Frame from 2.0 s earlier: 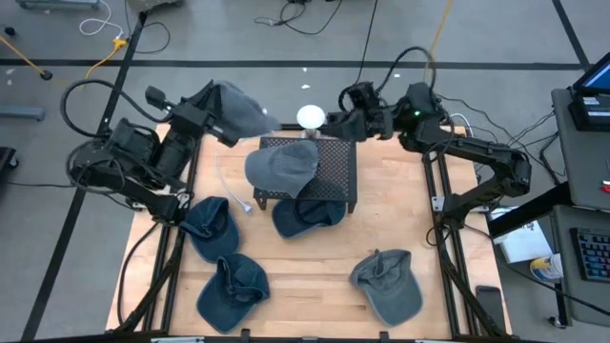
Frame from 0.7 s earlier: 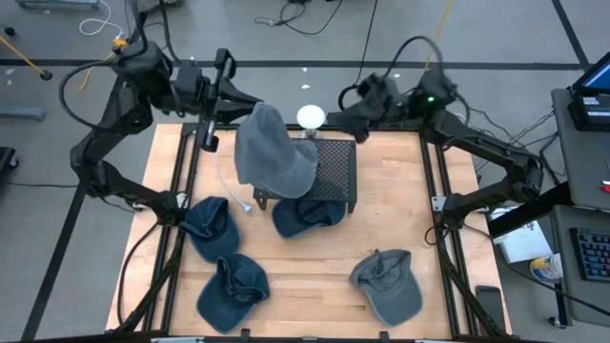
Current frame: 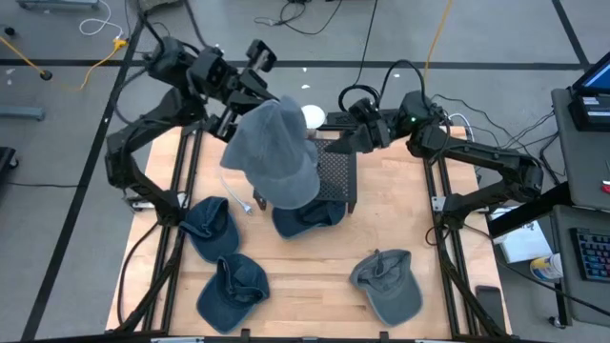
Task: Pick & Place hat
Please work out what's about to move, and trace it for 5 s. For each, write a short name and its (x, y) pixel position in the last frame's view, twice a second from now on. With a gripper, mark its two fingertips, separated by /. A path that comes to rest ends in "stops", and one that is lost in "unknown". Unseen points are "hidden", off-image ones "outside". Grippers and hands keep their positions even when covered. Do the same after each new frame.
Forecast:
gray baseball cap: (272, 151) (279, 152) (285, 157) (300, 159) (320, 152) (361, 108) (378, 82) (369, 84) (361, 86) (357, 90) (353, 94)
robot's left gripper: (275, 105)/(275, 106) (291, 111)/(291, 112) (290, 118)/(289, 119) (293, 119)/(292, 121) (304, 93)/(298, 102) (294, 60)/(284, 74) (303, 82)/(294, 92) (312, 88)/(306, 97) (312, 101)/(304, 111) (312, 104)/(302, 114) (318, 114)/(309, 123)
robot's right gripper: (335, 149)/(326, 151) (328, 174)/(316, 172) (328, 177)/(314, 175) (342, 181)/(328, 180) (349, 181)/(349, 181) (376, 142)/(375, 142) (384, 101)/(384, 100) (356, 114)/(356, 114) (351, 121)/(351, 121) (352, 122)/(352, 122) (347, 122)/(347, 122)

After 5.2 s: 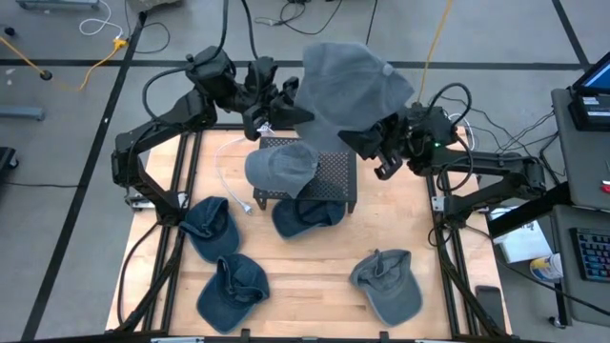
gray baseball cap: (351, 95) (339, 103) (331, 111) (345, 113) (366, 114) (362, 114) (352, 114) (343, 113) (337, 115) (335, 119) (336, 124)
robot's left gripper: (315, 117)/(313, 119) (301, 123)/(301, 123) (292, 127)/(291, 127) (296, 125)/(295, 125) (304, 99)/(299, 104) (308, 90)/(304, 94) (310, 92)/(308, 88) (314, 95)/(317, 88) (317, 107)/(321, 104) (319, 108)/(322, 108) (307, 128)/(315, 125)
robot's right gripper: (339, 128)/(338, 126) (343, 155)/(336, 146) (352, 146)/(344, 130) (353, 146)/(351, 144) (381, 142)/(381, 142) (369, 139)/(369, 139) (358, 133)/(358, 132) (347, 135)/(347, 135) (341, 138)/(341, 137) (341, 143)/(341, 142) (346, 148)/(346, 147)

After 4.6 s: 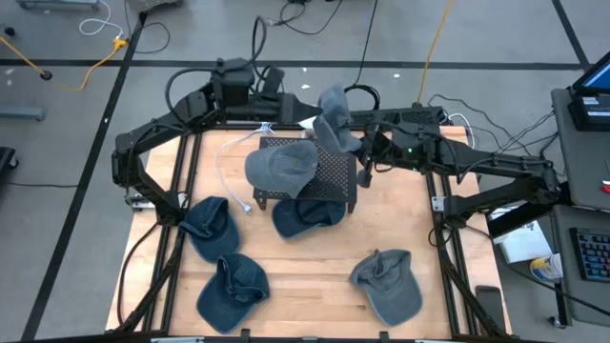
gray baseball cap: (335, 119) (336, 125) (330, 133) (332, 130) (335, 126) (332, 123) (311, 126) (292, 138) (284, 150) (281, 159) (284, 169)
robot's left gripper: (320, 111)/(323, 111) (308, 127)/(317, 122) (314, 136)/(322, 131) (307, 138)/(316, 134) (316, 142)/(317, 141) (328, 118)/(328, 118) (315, 122)/(315, 122) (289, 123)/(289, 122) (256, 146)/(256, 146) (263, 143)/(264, 143) (288, 152)/(288, 152)
robot's right gripper: (342, 144)/(342, 144) (345, 149)/(345, 149) (340, 155)/(340, 154) (341, 155)/(341, 155) (340, 158)/(341, 157) (346, 148)/(346, 146) (367, 158)/(372, 144) (373, 151)/(379, 136) (373, 152)/(379, 136) (373, 155)/(378, 140) (373, 156)/(378, 142)

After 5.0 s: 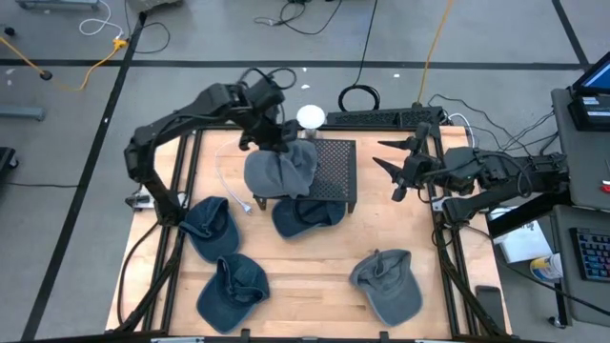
robot's left gripper: (288, 152)/(288, 152) (294, 162)/(296, 162) (287, 144)/(295, 143) (259, 172)/(266, 179) (247, 190)/(251, 200) (244, 191)/(247, 200) (241, 181)/(245, 188) (238, 166)/(242, 171) (245, 179)/(252, 181) (249, 170)/(256, 171) (263, 168)/(267, 172)
robot's right gripper: (373, 156)/(378, 142) (374, 158)/(378, 144) (374, 158)/(379, 143) (374, 158)/(379, 144) (368, 161)/(372, 146) (363, 163)/(367, 149) (362, 163)/(367, 148) (362, 163)/(367, 149) (362, 163)/(367, 149) (362, 163)/(367, 149) (363, 190)/(365, 176)

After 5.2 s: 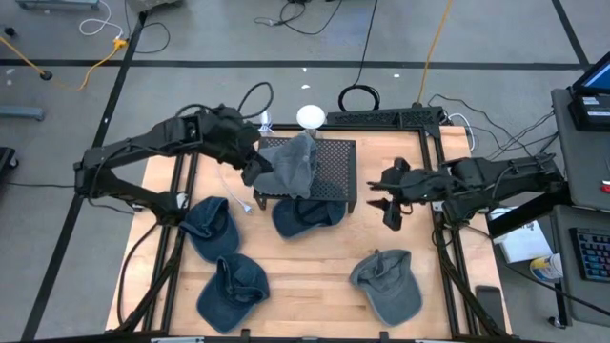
gray baseball cap: (388, 285) (388, 285) (388, 285) (388, 285) (387, 286) (383, 285) (376, 256) (372, 220) (366, 207) (319, 202) (307, 191)
robot's left gripper: (272, 165)/(274, 170) (274, 187)/(273, 200) (272, 201)/(270, 216) (270, 208)/(268, 223) (270, 208)/(269, 222) (269, 213)/(268, 224) (280, 203)/(278, 210) (284, 189)/(283, 190) (284, 180)/(277, 176) (280, 177)/(271, 171) (277, 155)/(272, 151)
robot's right gripper: (367, 201)/(370, 189) (393, 231)/(401, 223) (402, 259)/(415, 250) (406, 281)/(419, 274) (408, 288)/(415, 282) (409, 290)/(409, 290) (395, 251)/(395, 250) (387, 186)/(387, 185) (377, 167)/(377, 166) (330, 165)/(330, 165) (322, 158)/(322, 158)

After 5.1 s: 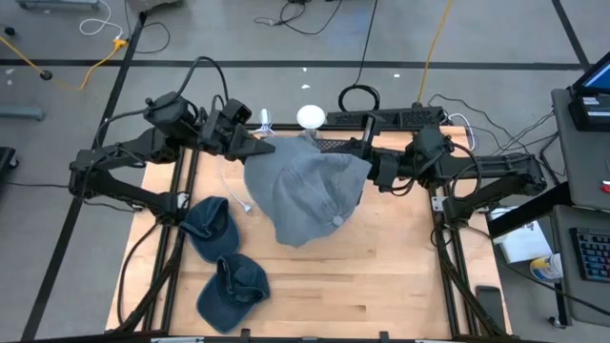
gray baseball cap: (305, 188) (300, 149) (295, 110) (301, 102) (306, 107) (308, 111) (358, 152) (342, 144) (301, 145) (275, 151) (276, 157)
robot's left gripper: (276, 149)/(275, 148) (272, 129)/(271, 129) (253, 89)/(252, 89) (264, 90)/(263, 90) (268, 94)/(268, 94) (269, 96)/(269, 96) (276, 126)/(272, 132) (243, 131)/(236, 142) (234, 139)/(225, 149) (232, 139)/(222, 150) (231, 143)/(220, 154)
robot's right gripper: (322, 158)/(323, 157) (335, 133)/(344, 117) (355, 135)/(363, 122) (358, 130)/(359, 123) (339, 132)/(339, 126) (340, 139)/(340, 139) (370, 138)/(369, 138) (360, 117)/(360, 117) (291, 112)/(291, 112) (264, 128)/(264, 128) (270, 138)/(270, 139)

